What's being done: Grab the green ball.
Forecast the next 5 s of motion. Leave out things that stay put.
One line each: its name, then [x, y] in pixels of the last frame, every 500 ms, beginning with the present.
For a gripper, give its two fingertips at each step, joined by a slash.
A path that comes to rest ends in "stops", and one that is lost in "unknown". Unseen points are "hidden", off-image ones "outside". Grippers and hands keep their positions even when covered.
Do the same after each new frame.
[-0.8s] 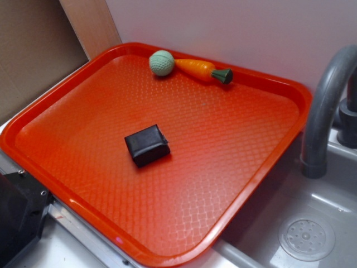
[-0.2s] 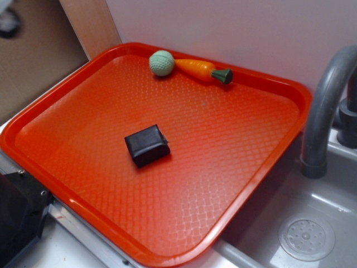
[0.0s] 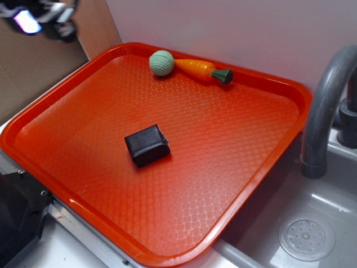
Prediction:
green dimpled ball: [162, 63] [162, 63] [162, 63] [162, 64] [162, 64] [162, 64] [161, 65] [160, 66] [158, 68] [152, 70] [155, 68]
robot's right gripper: [42, 31]/[71, 37] [119, 32]/[146, 38] [133, 30]/[157, 40] [142, 38]/[164, 49] [144, 37]/[165, 49] [149, 48]/[166, 58] [153, 53]/[162, 59] [154, 60]/[160, 63] [156, 65]/[162, 69] [130, 53]/[135, 56] [81, 37]/[86, 40]

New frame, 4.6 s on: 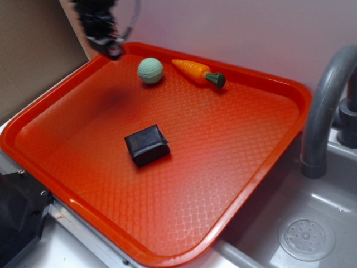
green dimpled ball: [151, 70] [155, 68] [160, 65] [162, 64] [162, 64] [163, 64] [164, 64] [164, 64] [165, 64] [123, 58] [70, 30]
robot's right gripper: [113, 47]/[119, 50] [79, 36]/[85, 39] [77, 36]/[85, 40] [101, 55]/[121, 67] [129, 60]/[148, 73] [143, 60]/[163, 72] [158, 55]/[179, 66] [165, 57]/[182, 66] [168, 60]/[181, 67] [128, 49]/[143, 54] outside

